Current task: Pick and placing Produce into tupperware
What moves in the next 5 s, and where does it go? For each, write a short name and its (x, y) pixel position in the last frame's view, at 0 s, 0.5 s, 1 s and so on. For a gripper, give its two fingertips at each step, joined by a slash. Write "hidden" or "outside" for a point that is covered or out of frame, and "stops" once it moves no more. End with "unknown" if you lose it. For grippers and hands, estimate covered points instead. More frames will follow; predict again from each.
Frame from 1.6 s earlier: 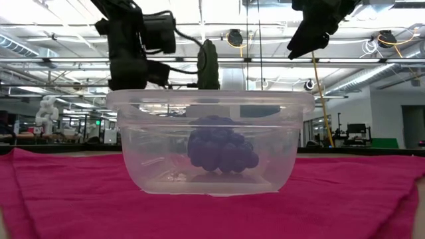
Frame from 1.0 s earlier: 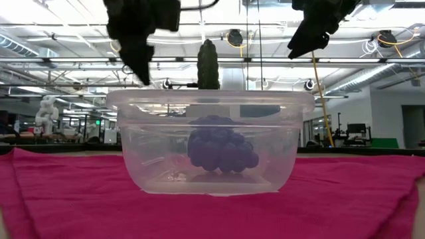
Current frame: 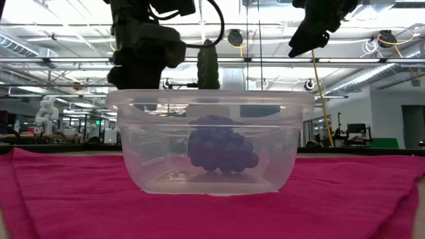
robot's left gripper: (141, 117)/(152, 111) (137, 117)/(160, 109) (134, 143)/(159, 138) (143, 145)/(169, 138) (139, 146)/(165, 140) (134, 156)/(159, 153) (135, 157)/(160, 154) (136, 157)/(160, 154) (139, 157)/(155, 155) (141, 157)/(153, 155) (141, 156)/(152, 154)

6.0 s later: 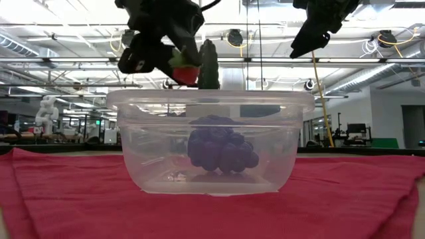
red toy strawberry: (185, 70) (191, 79) (193, 86) (191, 91) (191, 102) (191, 112) (190, 127) (201, 153) (220, 156) stops
purple toy grapes: (221, 145) (221, 145) (221, 145) (221, 145) (229, 144) (237, 143) (243, 141) stops
robot's left gripper: (185, 80)/(196, 66) (190, 100)/(202, 86) (206, 62)/(217, 47) (191, 100)/(203, 92) (187, 119)/(200, 113) (189, 128)/(202, 122) (188, 128)/(200, 122) (193, 128)/(215, 116) (192, 75)/(212, 57) (168, 73)/(177, 77) (166, 113)/(174, 116)

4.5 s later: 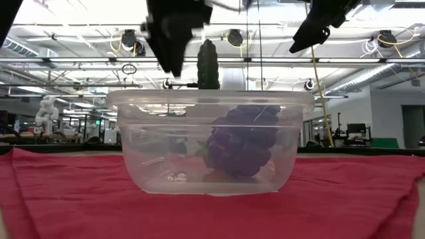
robot's left gripper: (168, 73)/(177, 77) (166, 113)/(174, 116) (150, 113)/(158, 110) (157, 110)/(163, 110) (157, 109)/(163, 110) (157, 109)/(164, 110) (158, 109)/(165, 110) stops
robot's right gripper: (293, 40)/(290, 51) (297, 50)/(291, 58) (277, 86)/(274, 88) (279, 99)/(276, 98) (294, 107)/(292, 106) (291, 106)/(290, 105) (296, 121)/(293, 117) (284, 143)/(280, 138) (283, 157)/(277, 151) (276, 153)/(273, 146) (282, 154)/(280, 148)

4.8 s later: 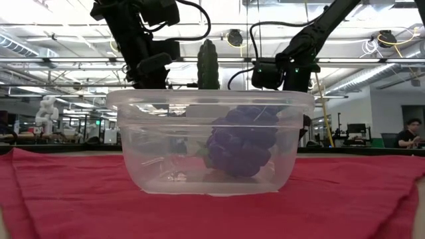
round pink toy fruit: hidden hidden hidden hidden (247, 74) (240, 70) (228, 64) (228, 104) hidden hidden hidden
robot's left gripper: (161, 108)/(167, 108) (161, 108)/(167, 108) (161, 108)/(167, 108) (160, 108)/(167, 109) (129, 115)/(133, 119) (103, 109)/(104, 118) (83, 89)/(84, 100) (76, 77)/(82, 84) stops
robot's right gripper: (282, 154)/(279, 148) (281, 153)/(280, 149) (282, 152)/(281, 150) (283, 144)/(282, 143) (259, 96)/(256, 99) (237, 80)/(234, 87) (226, 62)/(223, 73) (225, 107)/(222, 113) (234, 128)/(231, 132) (234, 134)/(231, 138) (234, 132)/(229, 138)

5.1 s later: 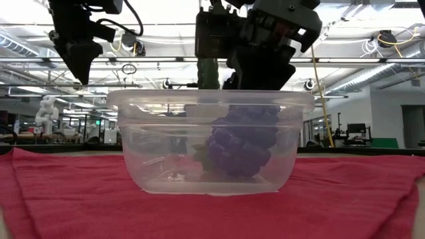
robot's left gripper: (78, 78)/(85, 85) (78, 78)/(86, 85) (109, 78)/(115, 80) (146, 83)/(150, 85) (154, 89)/(159, 92) (151, 92)/(157, 96) (151, 92)/(156, 96) (142, 93)/(146, 99) (132, 90)/(138, 98) (94, 76)/(103, 85) (91, 67)/(102, 75)
robot's right gripper: (231, 130)/(227, 137) (234, 46)/(223, 67) (251, 90)/(246, 92) (262, 112)/(256, 111) (251, 111)/(246, 109) (248, 113)/(247, 111) (225, 93)/(233, 104) (212, 83)/(221, 94) (219, 92)/(230, 101) (216, 100)/(231, 105) (227, 116)/(244, 120)

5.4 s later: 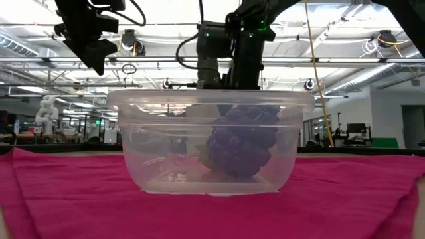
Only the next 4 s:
robot's right gripper: (226, 131)/(245, 134) (227, 131)/(245, 133) (230, 140)/(248, 142) (228, 140)/(246, 142) (218, 141)/(235, 146) (218, 141)/(234, 146) (220, 142)/(236, 146) (224, 143)/(239, 147) (224, 143)/(239, 147)

